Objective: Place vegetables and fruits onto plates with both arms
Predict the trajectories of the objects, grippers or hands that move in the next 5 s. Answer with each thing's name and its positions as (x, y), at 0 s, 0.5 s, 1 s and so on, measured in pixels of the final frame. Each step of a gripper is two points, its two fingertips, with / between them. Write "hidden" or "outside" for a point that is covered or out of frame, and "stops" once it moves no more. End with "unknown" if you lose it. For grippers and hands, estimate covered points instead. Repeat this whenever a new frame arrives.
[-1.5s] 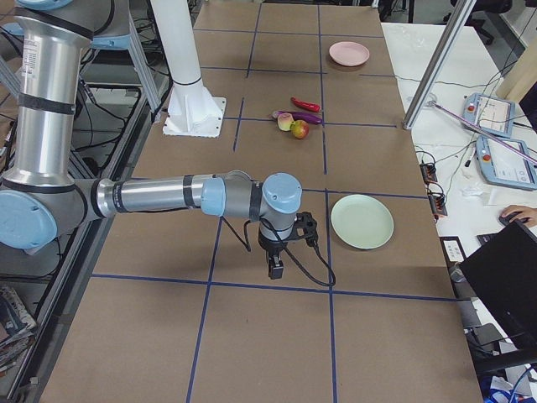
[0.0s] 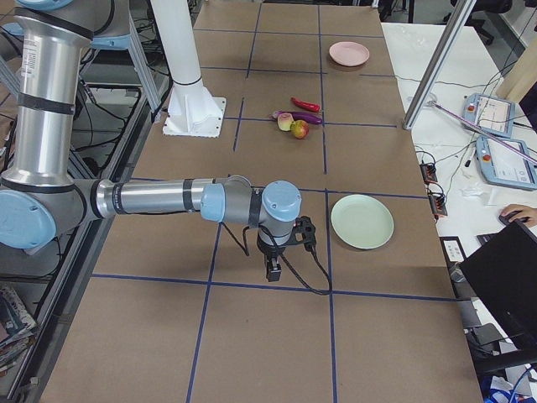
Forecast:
robot's right gripper: (265, 247)/(270, 276) (264, 246)/(269, 274) (264, 245)/(269, 274) (268, 234)/(275, 261) (288, 197)/(293, 222) (301, 153)/(303, 174) (299, 121)/(297, 139) (295, 108)/(290, 124) (302, 111)/(296, 125) (305, 116)/(298, 129) (304, 122)/(298, 134)

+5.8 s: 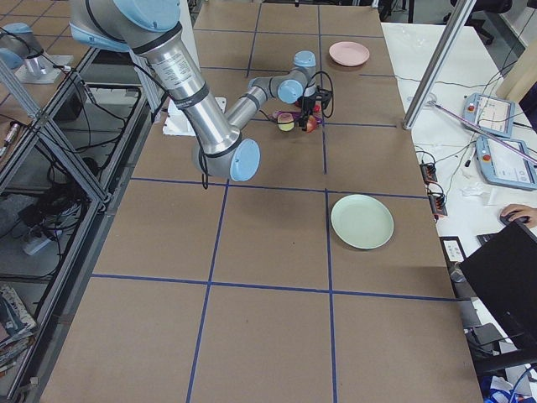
red-yellow pomegranate: (308, 123) (325, 147) (343, 170) (358, 192) (358, 210) (357, 222) (354, 225) (351, 226) stops
purple eggplant: (299, 117) (299, 117) (299, 117) (299, 117) (299, 117) (299, 117) (299, 117) (300, 116) (302, 114) (316, 100) (337, 77)
robot's left gripper: (299, 1)/(296, 7) (304, 14)/(301, 20) (306, 31)/(303, 36) (305, 51)/(302, 57) (306, 74)/(304, 82) (307, 91)/(307, 101) (303, 104)/(302, 114) (301, 112)/(300, 121) (301, 115)/(300, 120) (320, 98)/(320, 102) (338, 75)/(339, 79)
robot's right gripper: (310, 120)/(304, 131) (330, 125)/(326, 137) (348, 151)/(348, 165) (360, 187)/(362, 201) (361, 210)/(364, 225) (359, 214)/(362, 232) (361, 207)/(365, 227) (360, 183)/(361, 204) (347, 155)/(345, 175) (319, 129)/(315, 147) (299, 118)/(293, 135)

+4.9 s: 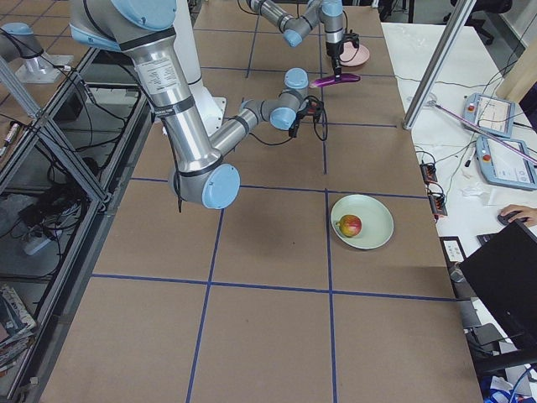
yellow-pink peach: hidden (285, 122) (285, 122) (285, 122) (285, 122) (285, 122) (287, 120) (289, 119) (309, 121) (333, 144) (355, 182)
purple eggplant: (336, 80) (346, 58) (350, 48) stops
robot's left gripper: (336, 78)/(337, 81) (348, 54)/(350, 58) (351, 44)/(352, 47) (347, 46)/(348, 50) (350, 39)/(353, 46) (349, 31)/(354, 38) (347, 30)/(353, 37) (346, 41)/(353, 47) (336, 64)/(342, 71) (331, 76)/(331, 83) (322, 87)/(320, 94)
robot's right gripper: (300, 119)/(294, 136) (293, 109)/(286, 125) (291, 104)/(284, 118) (292, 104)/(284, 118) (292, 107)/(284, 120) (293, 110)/(286, 122) (292, 114)/(285, 126) (292, 116)/(286, 126) (312, 112)/(306, 123) (339, 135)/(336, 148) (359, 175)/(358, 189)

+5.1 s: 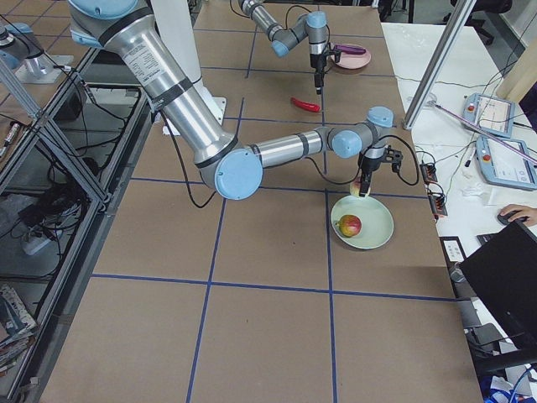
yellow-pink peach: (359, 189) (362, 198) (366, 207) stops
red chili pepper: (306, 105) (306, 105) (306, 105) (306, 105) (306, 105) (309, 102) (318, 89) (333, 67) (346, 48) (346, 52) (346, 56)
robot's left gripper: (321, 87)/(319, 94) (319, 90)/(315, 98) (307, 99)/(300, 107) (306, 101)/(299, 109) (309, 101)/(302, 109) (307, 105)/(304, 109) (321, 90)/(320, 93) (341, 58)/(342, 61) (346, 50)/(347, 53) (345, 56)/(347, 60) (347, 51)/(350, 59)
robot's right gripper: (363, 181)/(361, 195) (369, 200)/(368, 214) (373, 193)/(373, 210) (375, 172)/(374, 193) (371, 169)/(370, 190) (368, 166)/(366, 187) (363, 159)/(361, 180) (351, 157)/(348, 179) (345, 156)/(343, 179) (342, 155)/(338, 177) (342, 155)/(338, 177)

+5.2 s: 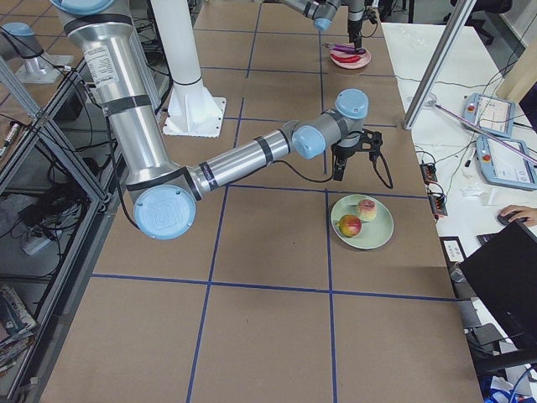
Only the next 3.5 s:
robot's left gripper: (350, 43)/(355, 53) (347, 23)/(349, 31) outside/(335, 6) outside outside outside stops
robot's right gripper: (342, 156)/(338, 179) (340, 178)/(339, 201) (334, 203)/(336, 230) (320, 224)/(323, 252) (307, 228)/(308, 257) (298, 233)/(299, 262) (294, 236)/(295, 264) (294, 236)/(295, 265)

